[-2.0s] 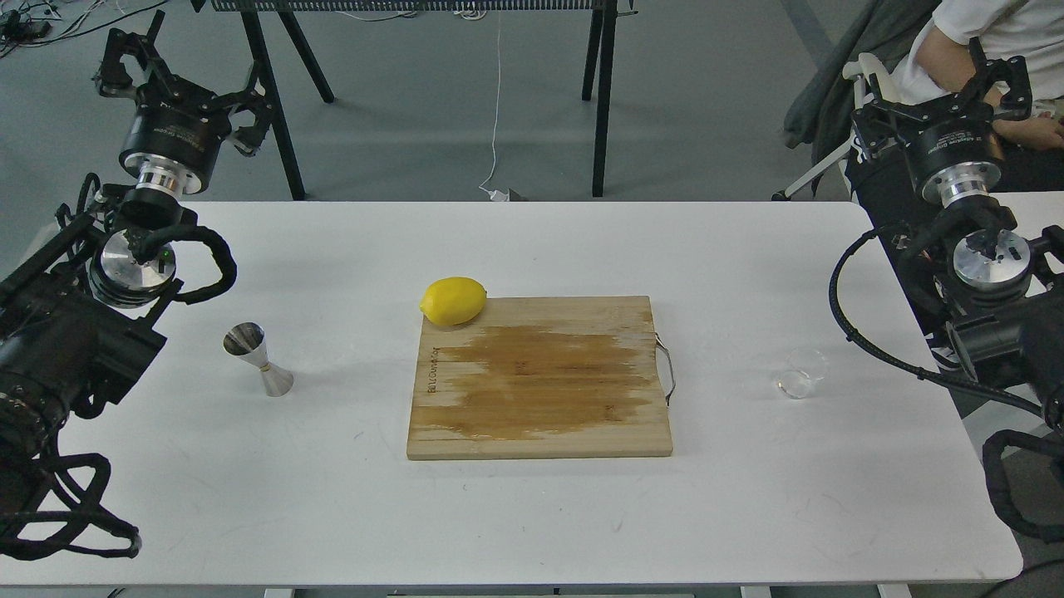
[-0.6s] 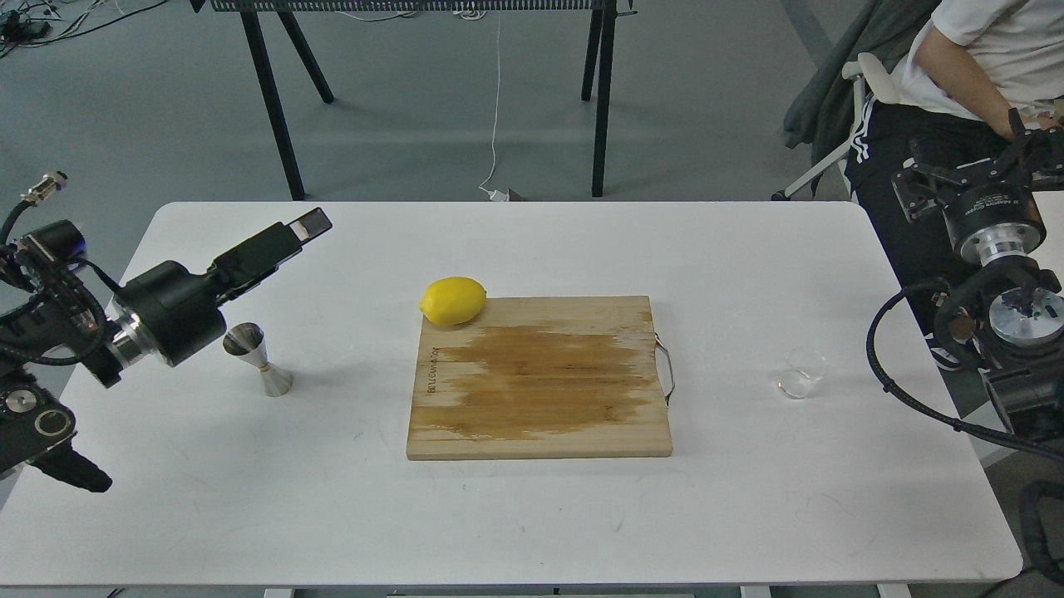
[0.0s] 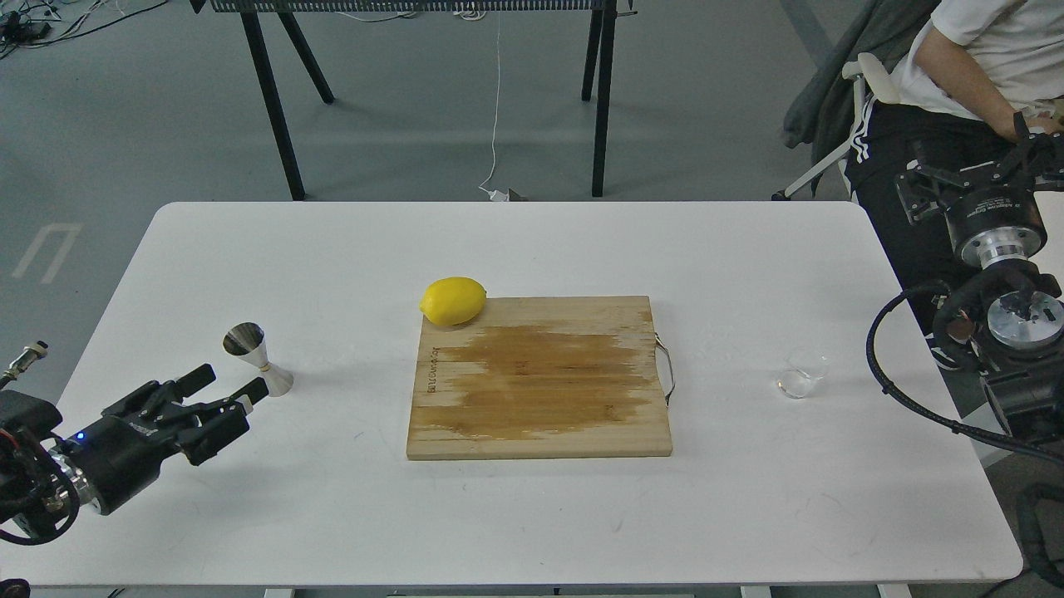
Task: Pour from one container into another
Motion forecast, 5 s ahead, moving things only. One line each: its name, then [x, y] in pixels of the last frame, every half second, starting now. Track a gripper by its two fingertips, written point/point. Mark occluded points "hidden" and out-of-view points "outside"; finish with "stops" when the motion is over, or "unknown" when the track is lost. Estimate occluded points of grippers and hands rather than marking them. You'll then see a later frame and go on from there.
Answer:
steel jigger: [258, 359] [258, 359] [258, 359] [263, 350] [279, 327] [387, 224] [529, 289] [541, 317] [543, 331] [539, 340] [534, 349]
robot's left gripper: [260, 393]/[210, 376] [277, 390]/[230, 368] [284, 371]/[257, 360] [291, 367]/[278, 362] [288, 338]/[283, 336] [406, 233]/[402, 229] [543, 299]/[539, 294] [566, 339]/[562, 335] [557, 347]/[547, 337] [558, 366]/[534, 342] [558, 370]/[528, 338]
robot's right gripper: [1017, 118]/[925, 143] [1020, 129]/[928, 154] [1024, 134]/[933, 159] [1045, 130]/[952, 156] [1052, 131]/[957, 158] outside/[1010, 159] outside/[1016, 168] outside/[1015, 168] outside/[1011, 169] outside/[1013, 175] outside/[1025, 179]

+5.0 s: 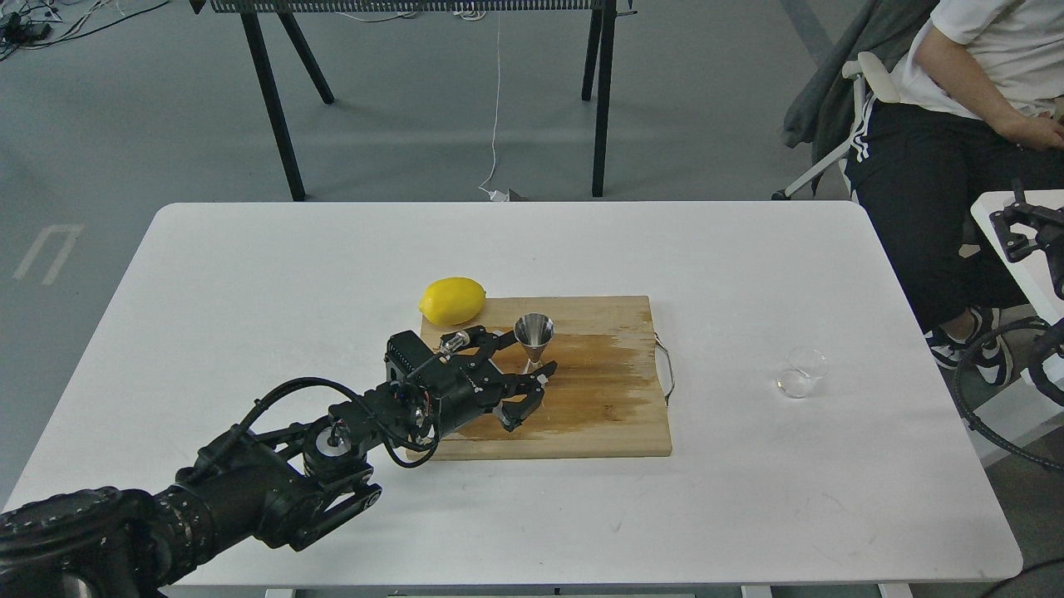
robot's left gripper: [557, 370]/[527, 338] [522, 363]/[479, 317] [462, 205]/[412, 183] outside/[309, 58] [187, 18]/[268, 72] [192, 31]/[271, 84] [194, 37]/[273, 90] [195, 41]/[273, 94] stops
robot's right gripper: outside/[1025, 179] outside/[1037, 186] outside/[1043, 200] outside/[996, 236] [999, 342]/[916, 362] [915, 377]/[842, 393] [853, 374]/[787, 382] [849, 385]/[784, 390] [840, 366]/[784, 370] [819, 369]/[784, 370] [802, 358]/[784, 359]

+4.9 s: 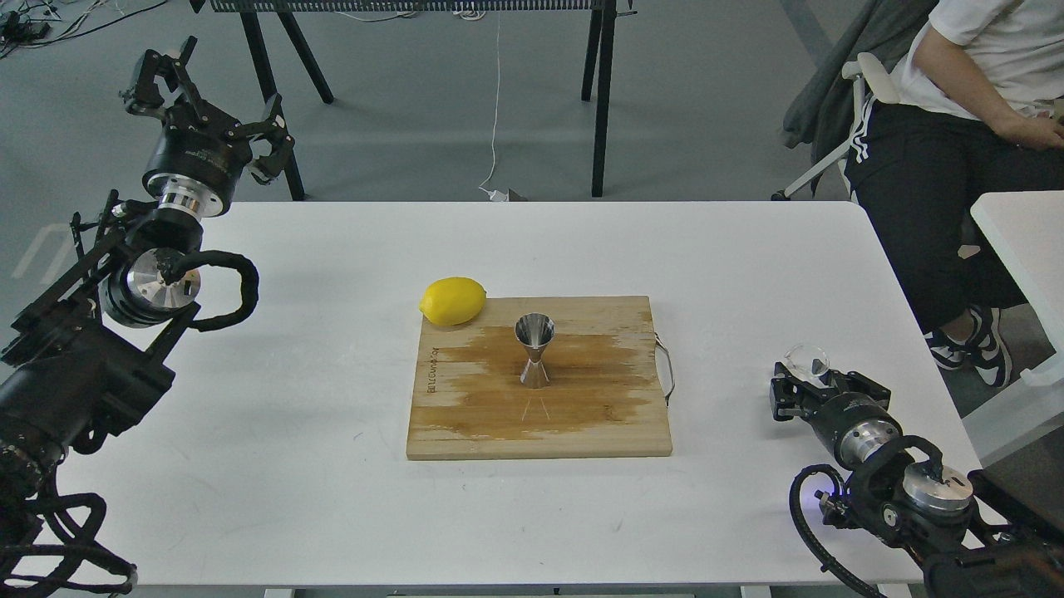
small clear glass cup: [803, 370] [750, 288] [626, 263] [587, 274] [554, 284] [549, 289] [544, 291] [539, 291] [549, 286] [545, 288] [539, 290]
robot's right gripper: [808, 364]/[789, 365] [743, 278]/[728, 283] [613, 250]/[601, 262] [578, 257]/[569, 272] [557, 259]/[552, 275] [547, 264]/[544, 279] [548, 264]/[546, 280] [541, 263]/[541, 278] [550, 258]/[551, 272] [546, 259]/[548, 273] [539, 264]/[542, 277]

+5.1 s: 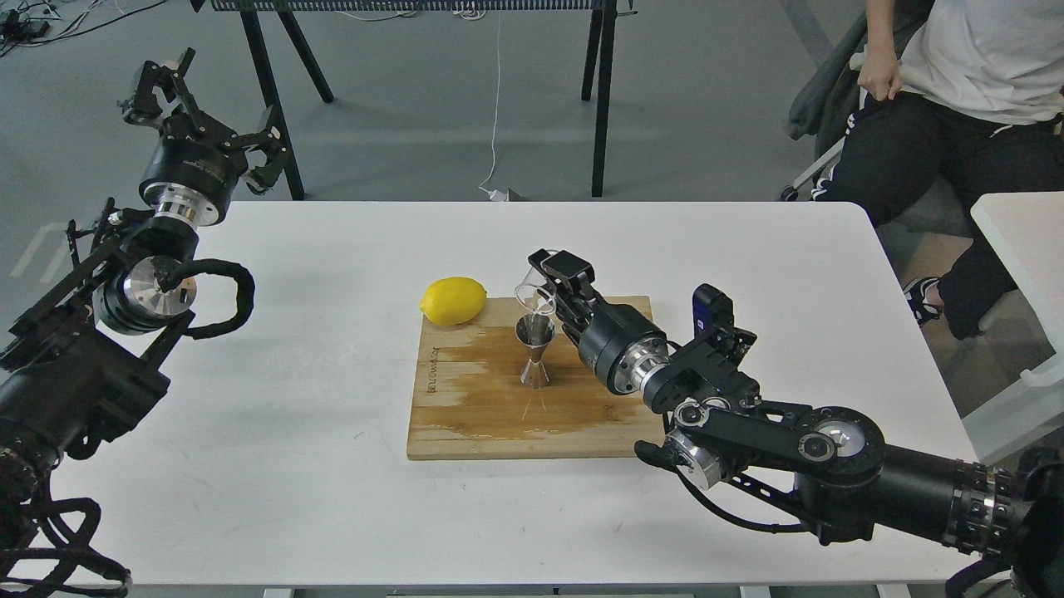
small clear glass cup: [539, 291] [540, 291] [538, 293] [537, 294] [541, 289] [565, 263] [635, 242] [646, 315] [647, 350] [711, 358] [764, 360]
robot's right gripper: [538, 263]/[541, 275] [538, 265]/[543, 277] [531, 267]/[537, 277] [525, 278]/[533, 287] [523, 277]/[532, 284] [551, 238]/[557, 250] [665, 218]/[658, 235] [645, 306]/[633, 319] [645, 343]/[632, 352] [749, 347]/[734, 353] [779, 353]/[761, 359]

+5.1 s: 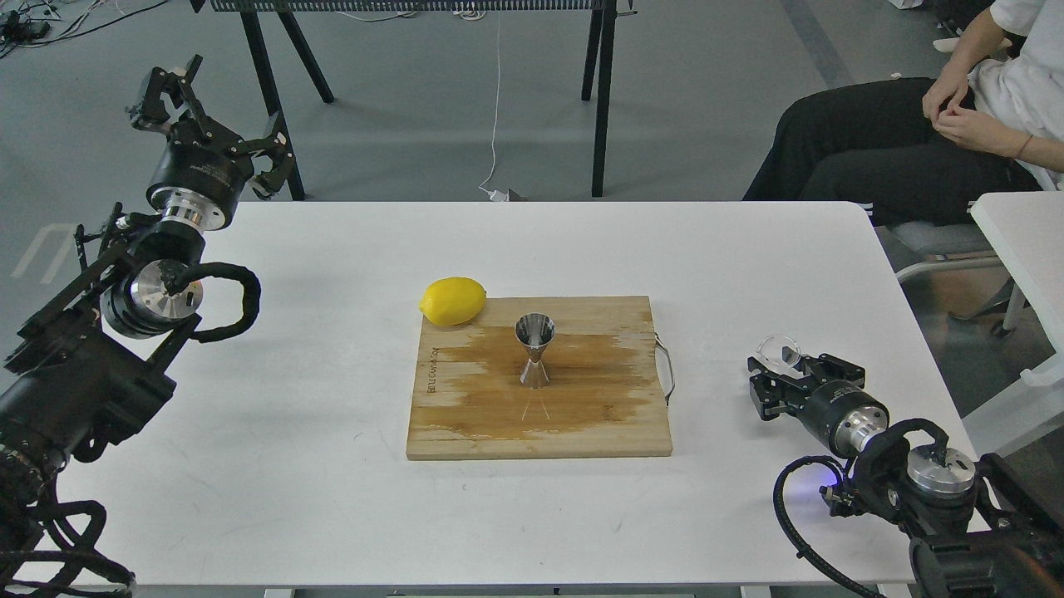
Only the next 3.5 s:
robot's right gripper: [781, 352]/[760, 358] [792, 349]/[753, 361] [781, 352]/[760, 358] [795, 350]/[756, 362] [799, 348]/[744, 364] [808, 290]/[748, 313] [900, 112]/[818, 152] unknown

